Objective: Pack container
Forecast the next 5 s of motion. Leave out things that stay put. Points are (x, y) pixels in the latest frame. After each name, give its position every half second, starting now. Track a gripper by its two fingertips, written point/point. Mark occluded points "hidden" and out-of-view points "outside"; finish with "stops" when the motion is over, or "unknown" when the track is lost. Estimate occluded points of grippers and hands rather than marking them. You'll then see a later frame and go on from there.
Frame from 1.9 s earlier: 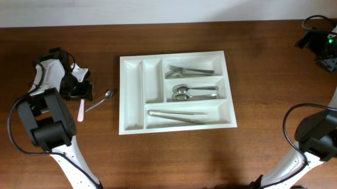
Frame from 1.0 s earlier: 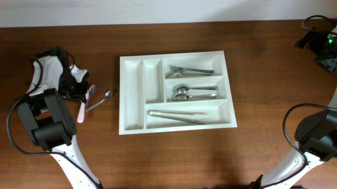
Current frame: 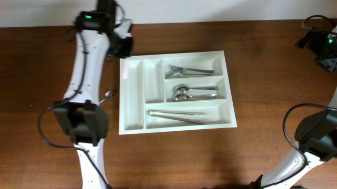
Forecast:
pink plastic knife: (127, 58) (149, 74) (153, 83) stops
robot's left gripper: (127, 54)/(129, 54) (153, 73)/(155, 73) (132, 69)/(149, 69) (41, 44)/(73, 39) (60, 75)/(84, 68) (76, 77)/(94, 76) (88, 79)/(103, 80) (93, 83)/(103, 84) (92, 88)/(97, 87) (91, 89)/(95, 88) (96, 89)/(99, 88)

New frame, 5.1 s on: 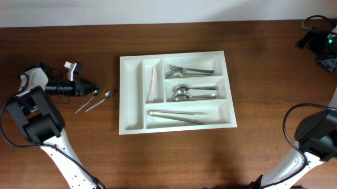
robot's left gripper: (97, 88)/(100, 88) (99, 88)/(101, 88) (97, 90)/(99, 88) (74, 73)/(80, 72) (91, 65)/(103, 66) (92, 85)/(104, 83) (93, 88)/(104, 85) (96, 90)/(105, 88) (95, 93)/(103, 92) (94, 95)/(101, 94) (95, 95)/(100, 94)

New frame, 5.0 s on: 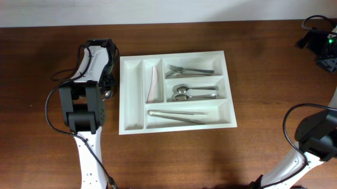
small metal teaspoon: hidden (91, 96) hidden hidden hidden (132, 91) (133, 92) (135, 93) stops
robot's left gripper: (95, 95)/(100, 94) (95, 91)/(95, 91) (86, 95)/(86, 95) (108, 60)/(108, 60) (127, 71)/(127, 71) (140, 81)/(140, 81) (138, 84)/(142, 78) (115, 77)/(129, 59) (79, 69)/(98, 57) (96, 79)/(116, 71) (110, 83)/(120, 88)

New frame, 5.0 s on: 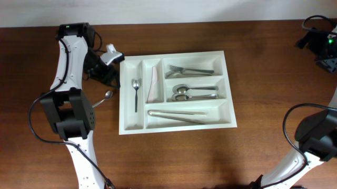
robot's left gripper: (110, 83)/(120, 88) (107, 84)/(117, 92) (106, 82)/(116, 91) (110, 87)/(118, 95) (109, 89)/(116, 95) (104, 90)/(111, 95) (107, 88)/(114, 94) (113, 88)/(118, 93) (107, 92)/(111, 94) stops

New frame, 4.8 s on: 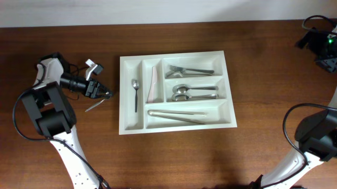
robot's left gripper: (109, 91)/(114, 94) (111, 93)/(114, 95) (111, 94)/(114, 95) (112, 96)/(113, 96) (112, 97)/(114, 98) (102, 91)/(105, 90) (57, 62)/(79, 62) (64, 57)/(86, 55) (90, 71)/(101, 70) (101, 81)/(101, 81) (111, 82)/(111, 82)

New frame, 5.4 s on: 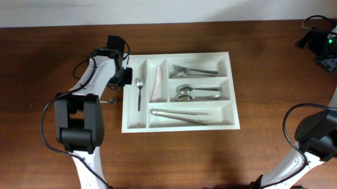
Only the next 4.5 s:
pink plastic knife: (156, 84) (163, 83) (168, 83) stops
small metal teaspoon: (140, 93) (146, 92) (151, 91) stops
white cutlery tray: (180, 92) (185, 93) (190, 93) stops
robot's left gripper: (124, 83)/(124, 83) (132, 85)/(133, 85) (110, 95)/(110, 95) (109, 94)/(113, 94) (112, 96)/(117, 96) (113, 99)/(117, 99) (113, 99)/(117, 99) (113, 100)/(117, 101) (113, 102)/(117, 103) (106, 103)/(106, 103)

